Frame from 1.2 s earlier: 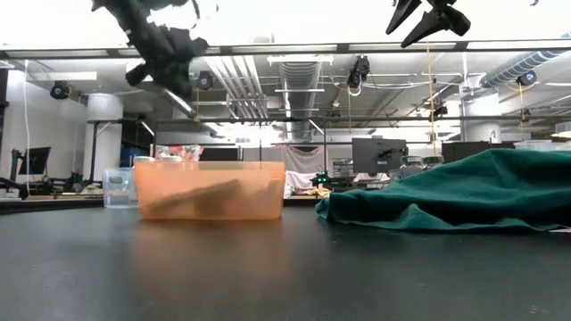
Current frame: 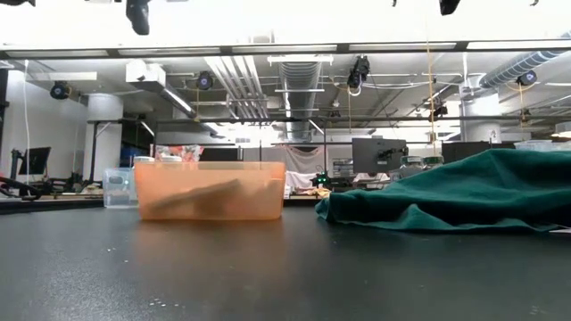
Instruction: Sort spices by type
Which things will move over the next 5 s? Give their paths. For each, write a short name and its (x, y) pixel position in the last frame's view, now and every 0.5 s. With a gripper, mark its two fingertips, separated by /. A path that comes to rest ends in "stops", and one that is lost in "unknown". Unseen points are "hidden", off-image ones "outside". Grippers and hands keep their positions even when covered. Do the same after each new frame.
robot's left gripper: outside outside (141, 32)/(141, 32) (148, 56)/(147, 56) (149, 58)/(149, 58) (151, 62)/(150, 62) (153, 69)/(153, 68) (155, 75)/(155, 75) (157, 81)/(156, 81) (158, 86)/(158, 86) (158, 88)/(158, 88)
robot's right gripper: outside outside (448, 31)/(442, 40) (434, 71)/(431, 80) (434, 71)/(431, 82) (439, 60)/(435, 71) (446, 88)/(439, 94) (445, 89)/(439, 98) stops

